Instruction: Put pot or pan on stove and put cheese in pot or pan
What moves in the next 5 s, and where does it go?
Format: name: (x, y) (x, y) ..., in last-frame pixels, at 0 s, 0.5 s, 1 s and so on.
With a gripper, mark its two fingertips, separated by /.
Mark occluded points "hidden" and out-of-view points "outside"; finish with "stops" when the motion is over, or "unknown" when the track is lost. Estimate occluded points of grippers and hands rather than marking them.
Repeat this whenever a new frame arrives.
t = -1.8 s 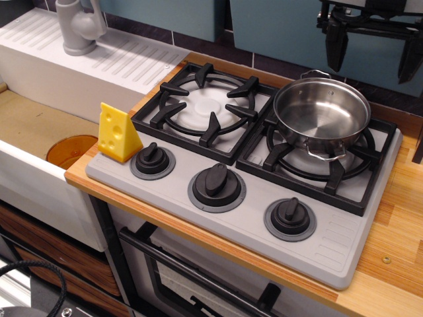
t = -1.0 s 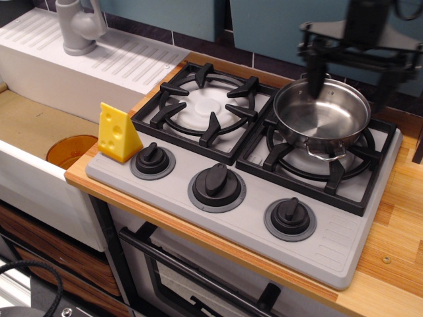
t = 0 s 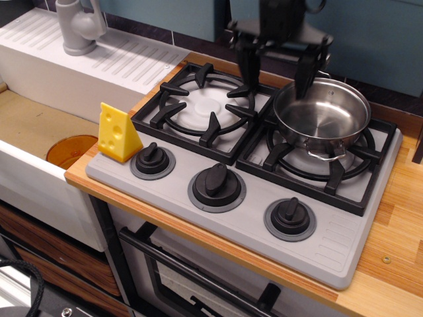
steel pot: (321, 116) (323, 116) (334, 120) (343, 122) (372, 133) (378, 141) (380, 128) (350, 107) (299, 96) (249, 101) (223, 89)
black gripper: (251, 90)/(300, 99) (259, 109)/(313, 120) (276, 120)/(332, 131) (286, 123)/(335, 132) (315, 133)/(336, 133) (332, 127)/(345, 127) (336, 110)/(349, 110) (305, 87)/(317, 87) (251, 75)/(262, 76) (202, 82)/(213, 82) (178, 70)/(191, 72)

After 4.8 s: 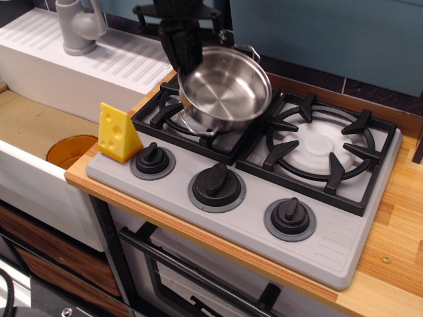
steel pot: (224, 90) (221, 86) (218, 81) stops
black gripper: (179, 72)/(189, 73) (177, 67)/(194, 69) (175, 62)/(200, 66) (183, 53)/(217, 59) (198, 40)/(242, 50) (180, 37)/(225, 50) (180, 24)/(225, 44) (153, 46)/(197, 67) (120, 67)/(161, 89) (99, 74)/(139, 98) (88, 86)/(127, 109)

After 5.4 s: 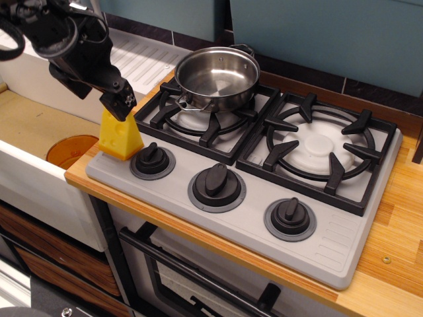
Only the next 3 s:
yellow cheese wedge: (120, 133) (120, 130) (121, 127) (124, 118) (143, 105) (186, 84) (230, 64)
black gripper: (83, 98)/(122, 121) (96, 110)/(133, 130) (103, 112)/(138, 130) (108, 108)/(141, 121) (128, 98)/(161, 107) (170, 79)/(205, 87) (211, 61)/(249, 66)

